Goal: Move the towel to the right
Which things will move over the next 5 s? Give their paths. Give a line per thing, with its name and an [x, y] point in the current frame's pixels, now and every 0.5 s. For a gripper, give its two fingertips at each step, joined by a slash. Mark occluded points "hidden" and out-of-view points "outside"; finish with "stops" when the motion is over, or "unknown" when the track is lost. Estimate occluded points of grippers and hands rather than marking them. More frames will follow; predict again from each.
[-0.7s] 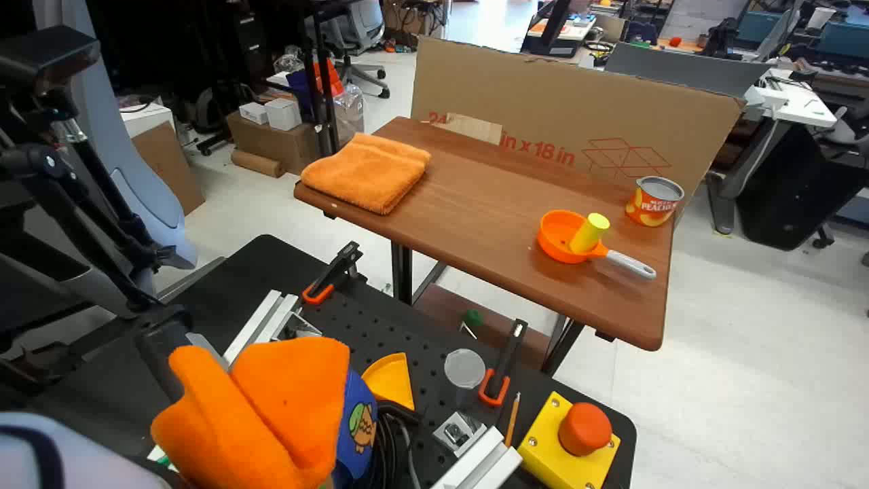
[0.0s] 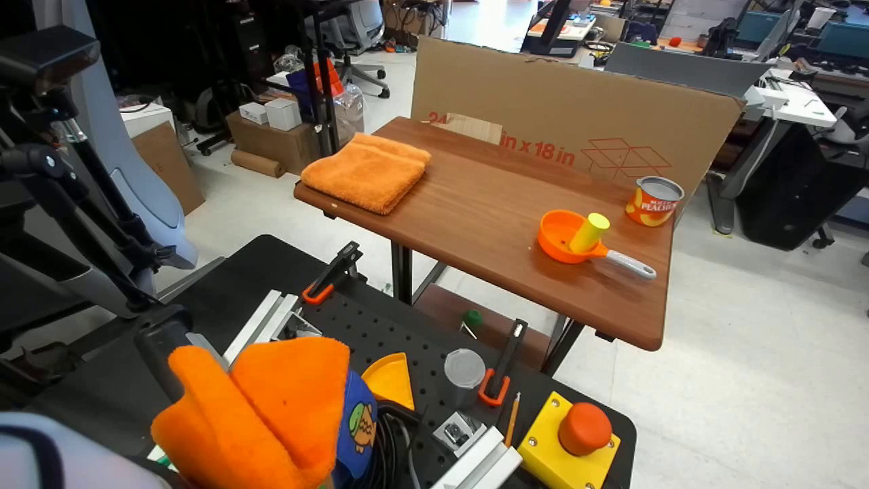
folded orange towel: [368, 173] [368, 173] [368, 173] [368, 173] [373, 174] [394, 181] [424, 191] [457, 203] stops
black two-finger gripper: [478, 0]/[542, 50] [444, 31]/[511, 75] [406, 70]/[469, 106] [362, 126]/[412, 151] [348, 159]/[396, 180] [372, 172]/[414, 192] [403, 187]/[442, 207] [434, 197]/[474, 218] [435, 197]/[479, 217] [434, 197]/[478, 216] [428, 193]/[472, 214]

